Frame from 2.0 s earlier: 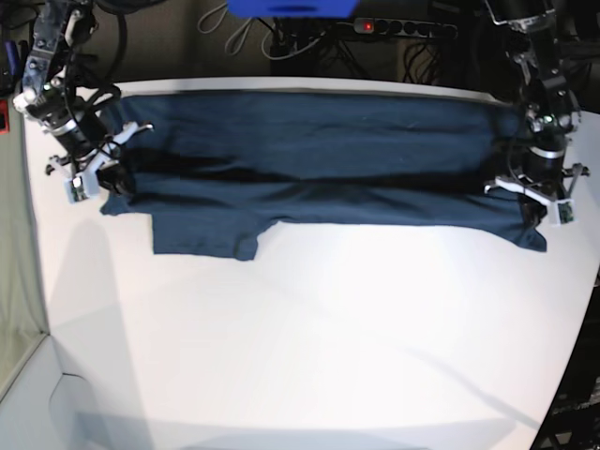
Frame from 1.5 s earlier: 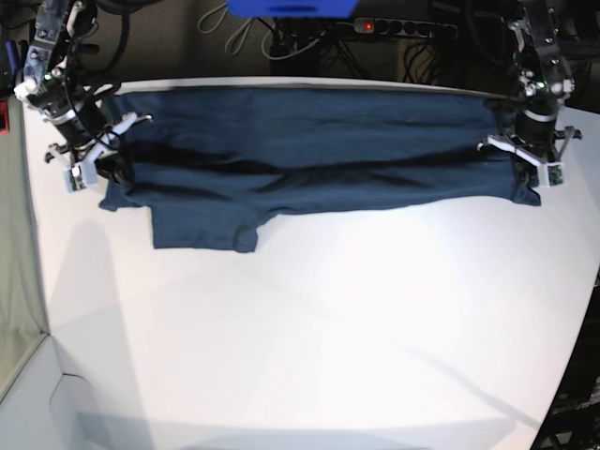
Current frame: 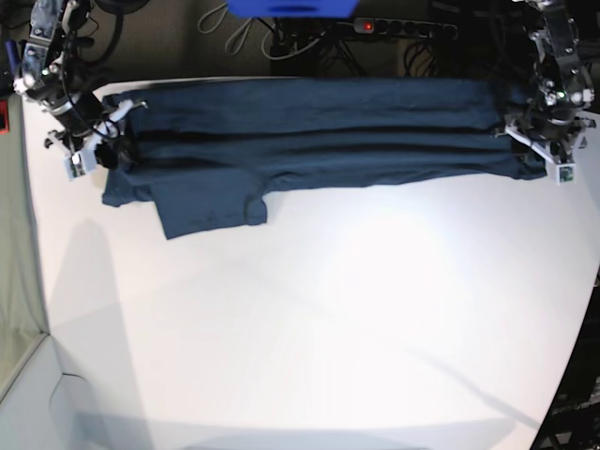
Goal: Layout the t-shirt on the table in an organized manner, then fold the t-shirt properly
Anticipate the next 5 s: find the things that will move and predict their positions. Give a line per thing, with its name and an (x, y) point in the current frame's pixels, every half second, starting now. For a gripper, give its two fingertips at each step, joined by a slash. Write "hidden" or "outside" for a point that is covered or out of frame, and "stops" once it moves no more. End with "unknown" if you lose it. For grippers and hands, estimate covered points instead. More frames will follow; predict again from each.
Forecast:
dark blue t-shirt: (306, 141) (306, 141) (305, 141) (303, 142) (300, 144) (303, 141) (307, 137) (299, 137) (307, 132) (313, 146) (306, 158)
robot's left gripper: (543, 153)/(513, 155) (542, 152)/(512, 154) (539, 152)/(510, 155) (538, 151)/(508, 153) (537, 150)/(507, 153) (536, 151)/(506, 154) (530, 153)/(493, 151) (515, 150)/(480, 149) (506, 147)/(502, 147) (535, 191)/(531, 192) (435, 207)/(431, 206)
robot's right gripper: (136, 161)/(116, 167) (70, 183)/(42, 187) (169, 248)/(140, 259) (183, 228)/(157, 235) (176, 223)/(174, 224) (129, 183)/(127, 183) (140, 161)/(138, 162) (141, 162)/(139, 163) (141, 164)/(139, 164) (162, 169)/(160, 169) (181, 185)/(179, 185)

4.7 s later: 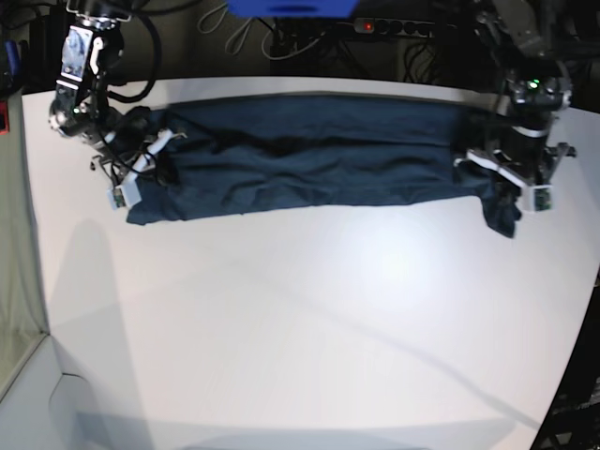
dark blue t-shirt: (313, 157) (300, 159) (291, 159) (287, 159) (286, 159) (287, 159) (291, 159) (291, 159) (289, 159) (284, 158) (282, 159)
robot's left gripper: (490, 198)/(486, 198) (392, 214)/(388, 213) (322, 188)/(318, 189) (306, 204)/(302, 204) (306, 199)/(292, 198) (316, 230)/(279, 228) (389, 205)/(389, 205) (264, 134)/(264, 134) (376, 166)/(376, 166) (418, 178)/(418, 178) (421, 174)/(420, 174)
robot's right gripper: (178, 179)/(176, 180) (181, 185)/(179, 185) (181, 184)/(179, 185) (181, 184)/(180, 184) (181, 184)/(179, 185) (183, 184)/(181, 184) (186, 183)/(184, 184) (186, 184)/(184, 184) (186, 184)/(182, 185) (184, 183)/(162, 193) (154, 175)/(125, 184)

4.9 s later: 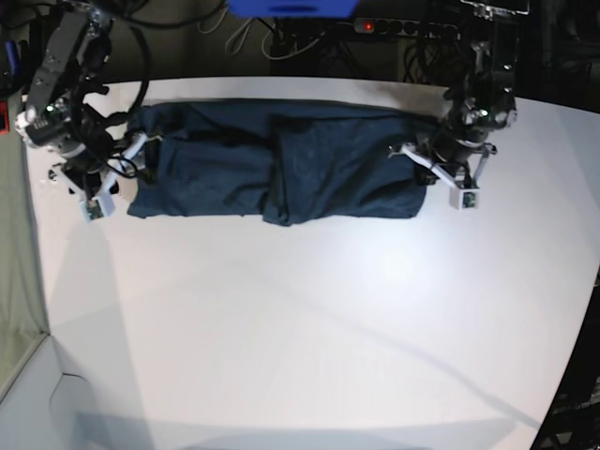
dark blue t-shirt: (282, 159) (283, 157) (285, 157) (290, 154) (296, 151) (301, 148) (327, 150) (352, 151) (378, 153) stops
robot's left gripper: (420, 177)/(419, 177) (419, 165)/(419, 165) (439, 177)/(439, 177) (460, 156)/(460, 156) (448, 165)/(448, 165) (448, 164)/(448, 164) (446, 165)/(445, 165) (445, 164)/(444, 164) (444, 164)/(444, 164) (479, 143)/(478, 143) (483, 136)/(483, 136)
robot's right gripper: (152, 179)/(122, 188) (161, 168)/(133, 175) (168, 170)/(142, 175) (167, 170)/(141, 175) (194, 173)/(190, 174) (191, 166)/(187, 167) (259, 176)/(255, 178) (374, 169)/(371, 174) (412, 146)/(410, 150) (402, 154)/(400, 158) (422, 138)/(416, 154)

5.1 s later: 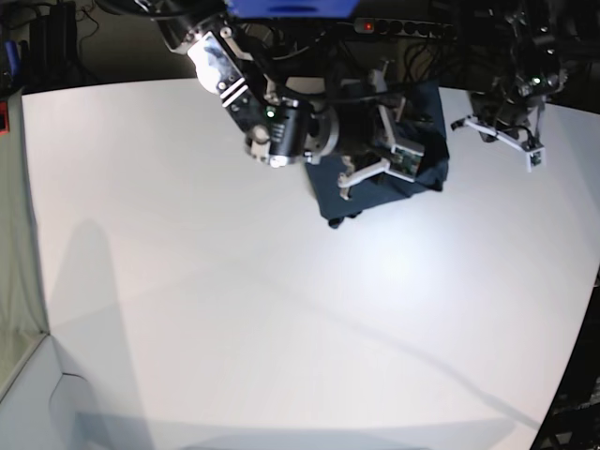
dark blue t-shirt: (377, 150) (380, 140) (380, 140) (379, 140) (378, 140) (378, 140) (378, 140) (376, 140) (389, 154) (413, 173) (416, 178)
robot's left gripper: (483, 135)/(483, 135) (489, 113)/(488, 113) (502, 103)/(478, 113) (489, 150)/(466, 163) (459, 170)/(436, 182) (472, 150)/(448, 162) (468, 160)/(446, 174) (442, 175)/(434, 180) (452, 203)/(450, 204) (471, 230)/(470, 232) (481, 226)/(477, 233)
robot's right gripper: (430, 124)/(419, 155) (417, 143)/(399, 183) (399, 137)/(380, 175) (386, 136)/(368, 174) (378, 139)/(361, 177) (375, 143)/(357, 180) (375, 142)/(358, 179) (374, 142)/(357, 179) (367, 144)/(351, 181) (365, 146)/(348, 183) (362, 143)/(345, 179)

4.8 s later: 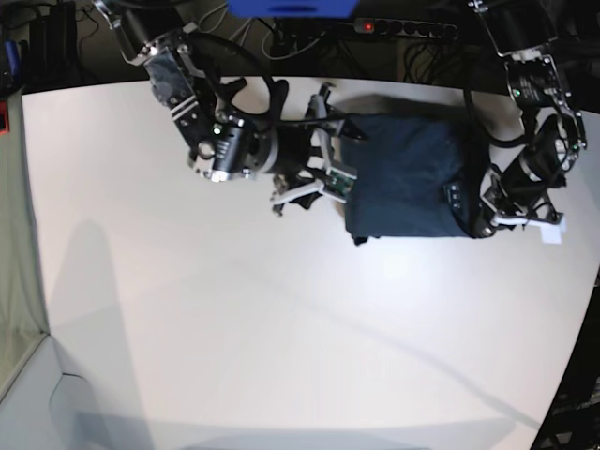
dark blue t-shirt: (415, 176) (418, 181) (418, 181) (416, 190) (414, 195) (414, 199) (350, 201) (293, 202) (272, 196) (271, 201) (271, 203)
robot's left gripper: (480, 235)/(478, 236) (496, 219)/(472, 249) (497, 180)/(468, 208) (473, 182)/(429, 199) (469, 194)/(436, 207) (455, 199)/(450, 201) (382, 229)/(376, 227) (291, 248)/(288, 242) (264, 241)/(262, 235) (268, 265)/(261, 222) (285, 349)/(257, 291)
robot's right gripper: (362, 142)/(345, 179) (361, 143)/(344, 179) (361, 142)/(345, 179) (362, 142)/(345, 178) (320, 178)/(298, 210) (217, 225)/(187, 249) (127, 211)/(94, 224) (105, 197)/(71, 208) (98, 191)/(64, 202) (99, 197)/(65, 207) (99, 196)/(65, 207)

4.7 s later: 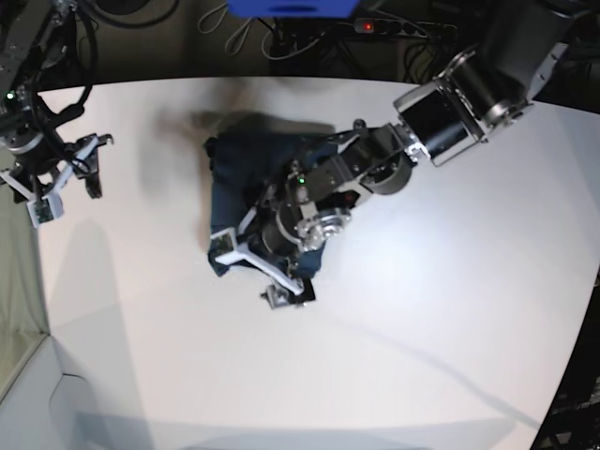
robot's left gripper: (268, 292)/(254, 234) (381, 374)/(326, 331) (524, 240)/(524, 240) (536, 194)/(536, 194) (519, 165)/(518, 165) (491, 86)/(491, 86) (495, 71)/(494, 71) (453, 3)/(453, 3) (432, 5)/(432, 5) (412, 6)/(412, 6) (424, 20)/(423, 20)
robot's right gripper: (99, 196)/(65, 207) (108, 199)/(73, 209) (218, 206)/(198, 213) (245, 169)/(235, 172) (226, 216)/(215, 220) (239, 246)/(230, 248) (208, 263)/(198, 267) (181, 115)/(171, 119) (188, 43)/(179, 46) (199, 8)/(191, 9) (230, 9)/(223, 8)

